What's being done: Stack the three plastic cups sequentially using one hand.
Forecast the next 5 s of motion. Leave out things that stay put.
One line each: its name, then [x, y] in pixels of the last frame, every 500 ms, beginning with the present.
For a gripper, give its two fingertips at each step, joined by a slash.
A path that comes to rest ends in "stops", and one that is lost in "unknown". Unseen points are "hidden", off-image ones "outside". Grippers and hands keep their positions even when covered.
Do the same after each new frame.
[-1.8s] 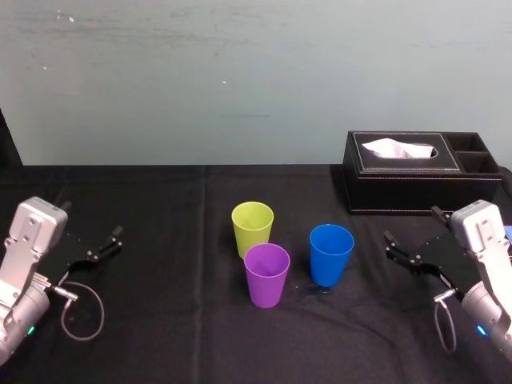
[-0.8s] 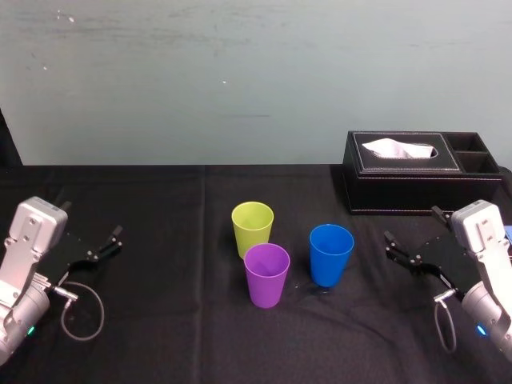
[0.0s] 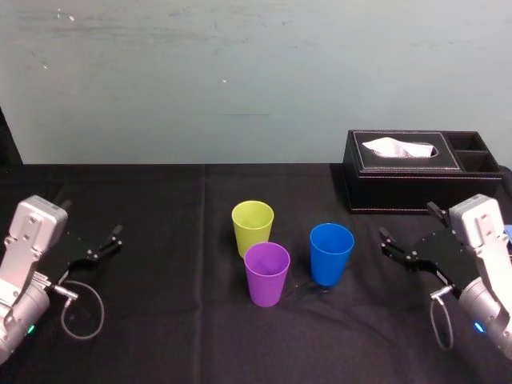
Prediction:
robot's right gripper: [383, 228]/[428, 206] [373, 252]/[415, 233] [342, 296]/[382, 278] [326, 294]/[366, 276] [319, 277]/[359, 260] [314, 270]/[353, 253] [308, 264]/[348, 247] [307, 257]/[346, 241] [305, 255]/[344, 240] [308, 254]/[341, 241] [311, 253]/[339, 242]

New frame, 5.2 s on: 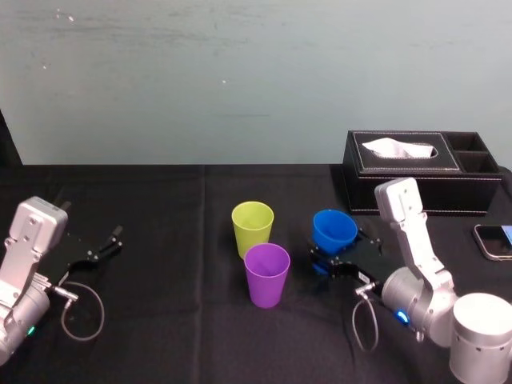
blue plastic cup: [332, 241] [315, 186] [288, 183] [260, 180] [252, 183] [250, 190] [250, 194] [251, 202] [253, 221] stops
robot's right gripper: [311, 241]/[339, 230] [292, 187]/[320, 175] [252, 170]/[279, 157] [234, 180]/[260, 166] [232, 187]/[257, 172] [230, 195]/[255, 180] [231, 198]/[256, 183] [228, 200]/[259, 181] [226, 201]/[261, 179] [249, 193]/[286, 171] [283, 245]/[322, 222]

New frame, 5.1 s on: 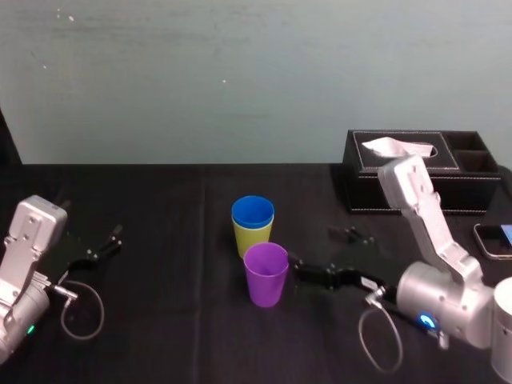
purple plastic cup: [266, 274] [266, 274] [266, 274] [266, 274] [266, 274] [266, 274] [266, 274] [266, 274] [267, 273] [267, 272] [271, 258]
robot's right gripper: [289, 257]/[328, 233] [295, 310]/[334, 284] [277, 308]/[316, 284] [263, 302]/[301, 277] [254, 297]/[292, 271] [250, 294]/[287, 268] [246, 295]/[284, 269] [244, 291]/[282, 266] [245, 290]/[283, 266] [250, 286]/[277, 269] [254, 273]/[281, 255]

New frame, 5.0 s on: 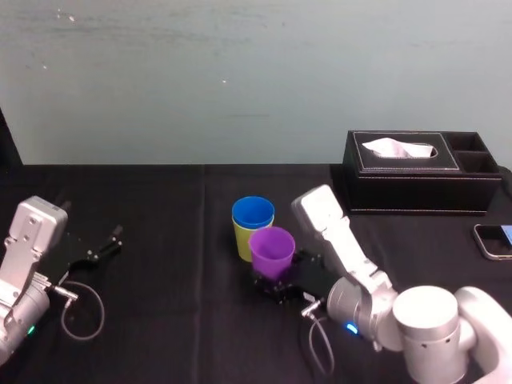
purple plastic cup: [271, 258] [270, 225] [268, 191] [265, 181] [260, 181] [256, 187] [254, 191] [252, 194] [252, 194] [252, 192] [253, 203]
robot's right gripper: [254, 273]/[281, 255] [260, 222]/[287, 207] [252, 195]/[280, 182] [248, 192]/[275, 180] [243, 193]/[269, 180] [240, 198]/[266, 185] [236, 205]/[262, 192] stops

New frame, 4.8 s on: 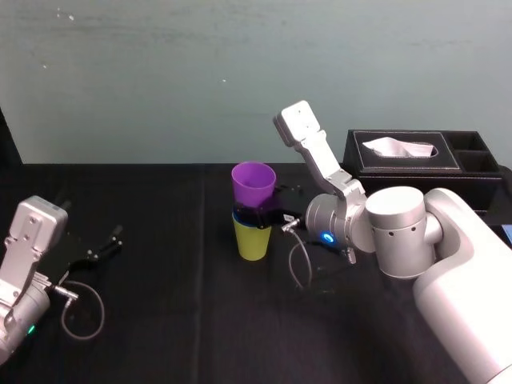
purple plastic cup: [253, 194] [254, 215] [253, 220] stops
robot's right gripper: [237, 206]/[262, 192] [232, 208]/[266, 190] [231, 209]/[268, 189] [238, 188]/[277, 168] [252, 172]/[294, 155] [312, 184]/[358, 174] [334, 218]/[381, 212] stops

